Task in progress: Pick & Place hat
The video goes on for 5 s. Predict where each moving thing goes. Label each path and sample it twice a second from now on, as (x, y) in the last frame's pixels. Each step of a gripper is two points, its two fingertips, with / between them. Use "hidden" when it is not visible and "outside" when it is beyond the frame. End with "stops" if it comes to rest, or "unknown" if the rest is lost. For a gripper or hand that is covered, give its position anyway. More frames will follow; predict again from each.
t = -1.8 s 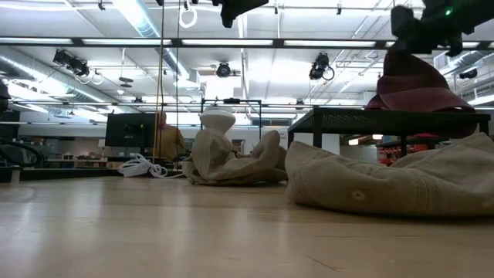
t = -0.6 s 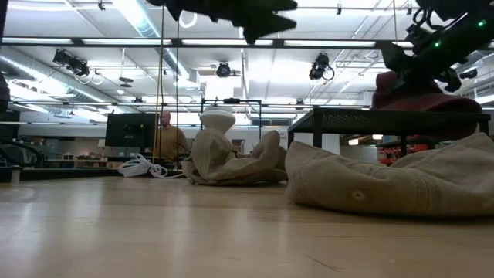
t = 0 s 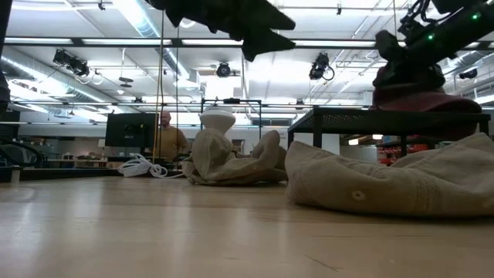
khaki baseball cap: (401, 179) (401, 179) (401, 179) (403, 177) (404, 177) (404, 176) (388, 163) (323, 81) (272, 8) (266, 4) (262, 10)
left gripper: (296, 45)/(296, 25) (291, 27)/(281, 6) (307, 61)/(292, 3) (314, 142)/(309, 96) (317, 180)/(327, 171) (322, 187)/(331, 176) (302, 162)/(310, 155) outside outside outside outside
right gripper: (374, 85)/(387, 86) (353, 57)/(373, 55) (334, 42)/(352, 42) (332, 24)/(347, 26) (335, 9)/(349, 12) (336, 7)/(349, 10) (336, 6)/(349, 9) outside outside outside outside

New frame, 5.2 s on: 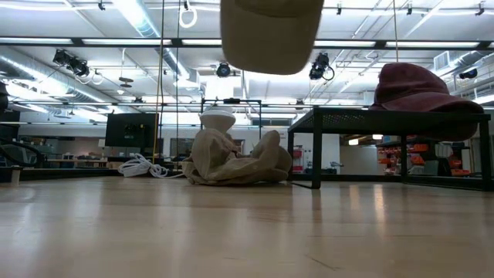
khaki baseball cap: (272, 12) (340, 0) (378, 73) (357, 85) (333, 79) (325, 67) (288, 68) (272, 4) (292, 8) (286, 16) (295, 31)
right gripper: outside outside outside outside (336, 0)/(343, 0) (329, 0)/(339, 0) (320, 0)/(331, 0) (309, 0)/(318, 0) outside outside outside

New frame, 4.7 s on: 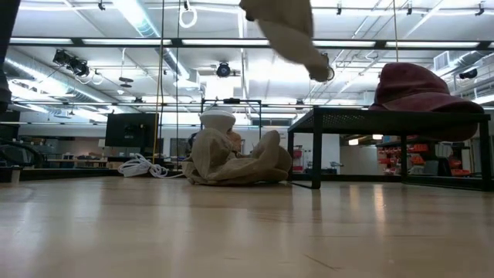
khaki baseball cap: (284, 19) (303, 39) (321, 59) (334, 69) (341, 73) (341, 75) (341, 77) (338, 78) (334, 79) (335, 80) (336, 84)
left gripper: outside outside (324, 28)/(328, 20) (330, 38)/(335, 26) (333, 45)/(338, 27) (328, 46)/(333, 20) (324, 47)/(328, 13) (321, 49)/(324, 12) (318, 52)/(320, 15) (316, 56)/(316, 21) (314, 61)/(314, 24)
right gripper: outside outside (333, 42)/(337, 32) (328, 54)/(333, 46) (324, 65)/(329, 59) (321, 74)/(326, 69) (319, 82)/(324, 78) (321, 88)/(325, 85) (326, 94)/(331, 92) (336, 106)/(340, 103) (322, 74)/(327, 72)

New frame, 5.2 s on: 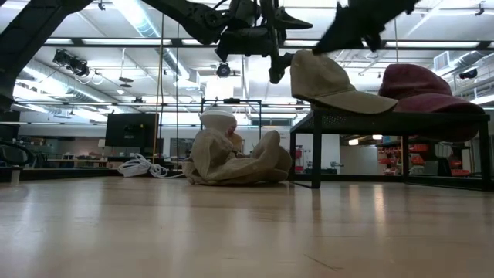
khaki baseball cap: (337, 85) (341, 85) (345, 87) (350, 89) stops
left gripper: (313, 62)/(313, 25) (317, 56)/(318, 21) (316, 54)/(316, 19) (310, 64)/(307, 32) (301, 50)/(296, 23) (298, 21)/(292, 0) (304, 27)/(307, 16) (294, 43)/(299, 37) (273, 74)/(277, 69) (248, 116)/(254, 111) (222, 158)/(232, 152)
right gripper: (313, 53)/(317, 51) (309, 65)/(313, 61) (314, 75)/(318, 71) (322, 82)/(326, 79) (317, 72)/(321, 69) (305, 46)/(309, 43) (334, 19)/(337, 16) (382, 30)/(371, 11) (392, 43)/(377, 18) (383, 47)/(376, 32) (374, 51)/(375, 46)

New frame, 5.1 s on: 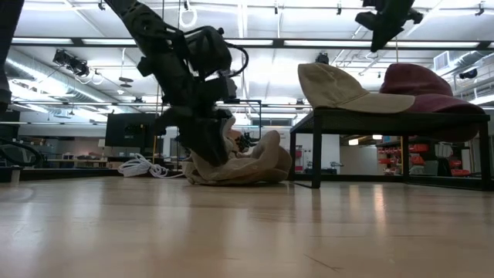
tan baseball cap: (237, 161) (238, 161) (239, 161) (238, 150) (232, 122) (255, 97) (257, 99) (259, 100) (259, 98) (259, 89) (305, 36)
left gripper: (217, 167)/(227, 161) (218, 174)/(226, 168) (219, 180)/(225, 175) (221, 165)/(226, 160) (224, 116)/(230, 110) (243, 60)/(247, 53) (245, 57)/(249, 46) (249, 58)/(250, 17) (250, 64)/(255, 11) (255, 63)/(258, 5) (267, 51)/(268, 1)
right gripper: (372, 52)/(375, 49) (363, 52)/(366, 49) (353, 52)/(356, 49) (345, 50)/(348, 47) (338, 45)/(341, 42) outside outside outside (270, 6)/(275, 17) (267, 16)/(272, 16) outside

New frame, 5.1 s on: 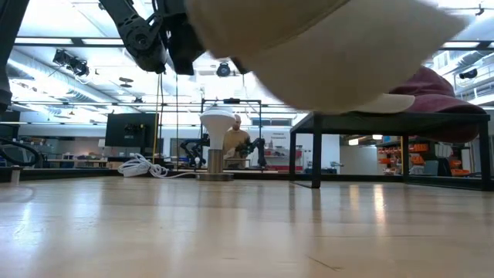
tan baseball cap: (316, 23) (335, 3) (351, 0) (347, 0) (355, 0) (343, 2) (320, 0) (317, 4) (325, 8) (331, 4) (343, 4)
left gripper: (270, 48)/(270, 0) (286, 15)/(282, 0) outside (313, 0)/(301, 0) (316, 0)/(305, 0) (316, 8)/(305, 0) (305, 0)/(301, 0) (300, 8)/(299, 0) (301, 5)/(301, 0) (306, 0)/(306, 0) (326, 2)/(326, 0)

